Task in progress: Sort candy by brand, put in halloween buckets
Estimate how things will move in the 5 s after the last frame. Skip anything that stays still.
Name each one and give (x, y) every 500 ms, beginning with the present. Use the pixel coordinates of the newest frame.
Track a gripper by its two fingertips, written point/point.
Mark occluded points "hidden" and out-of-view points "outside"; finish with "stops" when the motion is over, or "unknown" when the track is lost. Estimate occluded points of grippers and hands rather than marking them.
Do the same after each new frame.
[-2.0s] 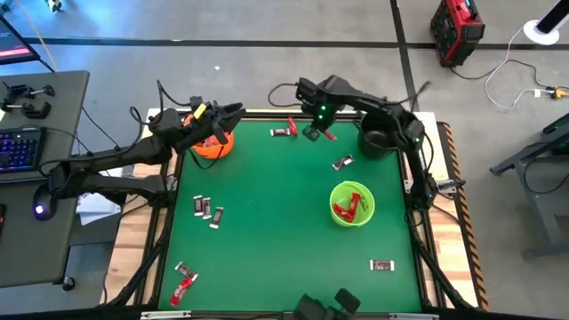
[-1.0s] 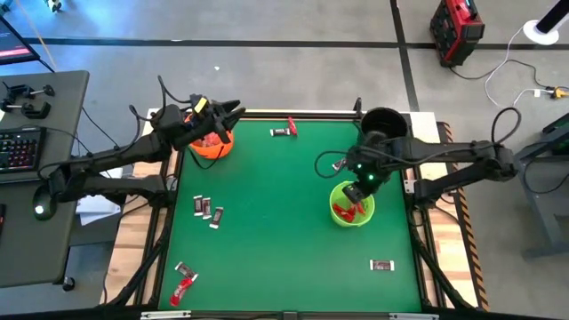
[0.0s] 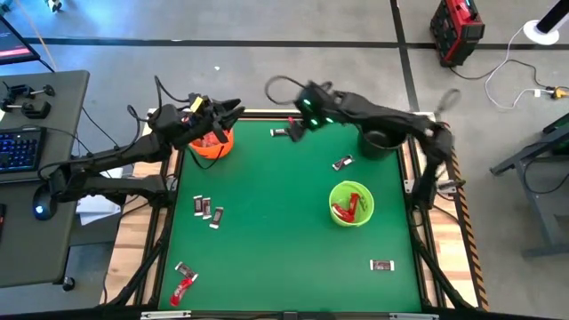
red candy bar: (293, 126) (293, 126) hidden hidden (325, 132) (347, 188) (348, 205) (350, 210) (350, 211) hidden hidden
robot's left gripper: (240, 101)/(244, 107) (237, 95)/(239, 101) (237, 96)/(239, 102) (238, 98)/(239, 104) (250, 127)/(248, 134) (254, 143)/(252, 150) (281, 191)/(282, 202) (233, 269)/(235, 284) (187, 290)/(194, 307) (182, 279)/(193, 291) (183, 280)/(193, 290)
robot's right gripper: (288, 131)/(299, 124) (284, 122)/(295, 115) (290, 133)/(298, 129) (300, 124)/(301, 124) (331, 139)/(332, 139) (351, 199)/(352, 199) (353, 213)/(358, 207) (342, 224)/(346, 215) (338, 219)/(343, 211) (336, 215)/(341, 207) (335, 215)/(340, 207)

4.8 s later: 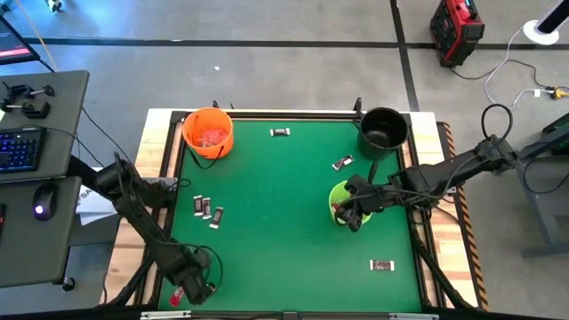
red candy bar: (180, 291) (180, 293) (204, 278) (229, 262) (253, 246) (255, 247) (257, 248) (259, 246) (261, 243) (318, 201) (331, 199)
robot's left gripper: (182, 279)/(193, 291) (184, 281)/(191, 289) (188, 287)/(188, 287) (220, 266)/(220, 266) (262, 237)/(262, 237) (258, 235)/(263, 242) (254, 231)/(260, 240) (252, 232)/(258, 241) (259, 231)/(259, 232) (318, 191)/(318, 191) (349, 186)/(349, 190)
robot's right gripper: (335, 215)/(340, 207) (335, 214)/(340, 206) (335, 214)/(340, 206) (334, 212)/(339, 205) (323, 210)/(327, 204) (323, 206)/(328, 200) (325, 206)/(330, 200) (326, 206)/(331, 200) (326, 206)/(331, 200) (342, 164)/(340, 157) (345, 148)/(347, 142)

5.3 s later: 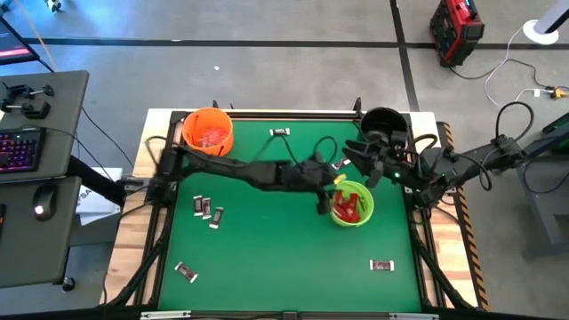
brown chocolate bar: (342, 163) (342, 163) (342, 163) (342, 163) hidden hidden hidden hidden hidden hidden (371, 140)
robot's left gripper: (340, 177)/(343, 189) (267, 151)/(273, 159) (252, 160)/(257, 166) (246, 122)/(252, 129) (248, 120)/(252, 127) (248, 120)/(251, 128) (248, 121)/(251, 129) (247, 122)/(251, 129) (247, 121)/(251, 128) (247, 121)/(251, 128) (252, 124)/(256, 132)
robot's right gripper: (345, 148)/(347, 142) (342, 139)/(346, 137) (317, 155)/(325, 158) (333, 159)/(343, 161) (336, 162)/(346, 166) (335, 161)/(343, 166) (335, 161)/(336, 161) (352, 129)/(353, 129) (375, 130)/(380, 132) (356, 133)/(367, 134) (343, 224)/(351, 222)

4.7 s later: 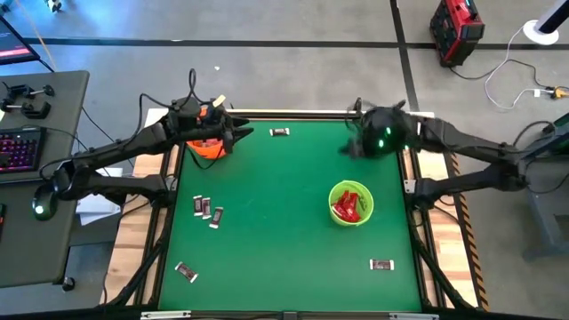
brown chocolate bar: (382, 265) (382, 265) (382, 265) hidden (382, 265) (382, 264) hidden hidden hidden (378, 138) (378, 138)
robot's left gripper: (249, 122)/(253, 129) (253, 127)/(257, 135) (253, 130)/(257, 137) (252, 131)/(256, 138) (252, 132)/(256, 138) (252, 131)/(256, 138) (252, 131)/(256, 138) (256, 120)/(259, 126) (257, 117)/(260, 123) (257, 115)/(259, 120) (253, 113)/(250, 118)
robot's right gripper: (338, 150)/(346, 149) (366, 263)/(375, 257) (376, 278)/(377, 265) (377, 272)/(379, 259) (377, 272)/(378, 262) (378, 269)/(378, 269) (348, 174)/(348, 174) (380, 115)/(380, 115) (375, 114)/(385, 114) (322, 103)/(333, 104) (280, 115)/(290, 111)

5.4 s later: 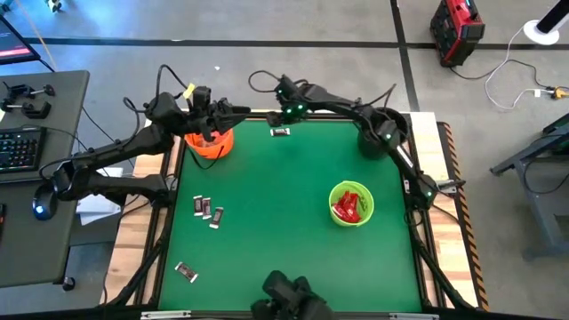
robot's left gripper: (250, 110)/(246, 115) (250, 112)/(246, 117) (249, 116)/(244, 121) (246, 108)/(242, 113) (246, 114)/(241, 118) (246, 114)/(241, 118) (246, 112)/(241, 115) (236, 113)/(226, 115) (219, 118)/(206, 121) (225, 116)/(217, 121) (270, 128)/(273, 132)
robot's right gripper: (270, 126)/(281, 124) (275, 131)/(276, 130) (299, 143)/(299, 143) (277, 131)/(277, 131) (274, 127)/(274, 127) (274, 130)/(274, 130) (276, 129)/(276, 129) (276, 131)/(276, 131) (276, 131)/(276, 131) (297, 117)/(297, 117) (351, 83)/(351, 83)

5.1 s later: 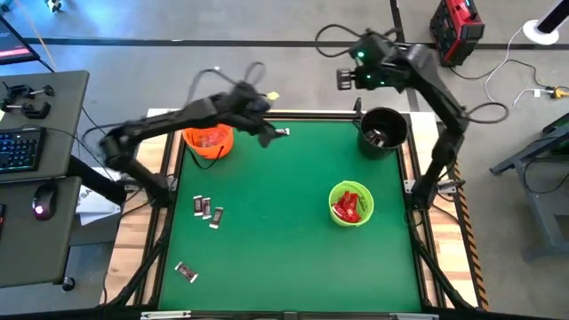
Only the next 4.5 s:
brown chocolate bar: (280, 132) (280, 132) (280, 132) (280, 132) (279, 132) (281, 127) (309, 124) (351, 141) (367, 125) (367, 128)
robot's left gripper: (274, 129)/(279, 135) (270, 125)/(276, 129) (273, 122)/(277, 129) (273, 125)/(277, 135) (273, 129)/(276, 137) (271, 128)/(271, 128) (304, 129)/(304, 129) (350, 150)/(350, 150) (365, 121)/(365, 121) (362, 127)/(362, 127)
robot's right gripper: (356, 80)/(356, 80) (361, 83)/(361, 83) (358, 86)/(358, 86) (353, 92)/(353, 92) (353, 92)/(353, 92) (353, 92)/(353, 92) (352, 85)/(352, 85) (349, 81)/(349, 81) (344, 72)/(344, 72) (337, 74)/(337, 74)

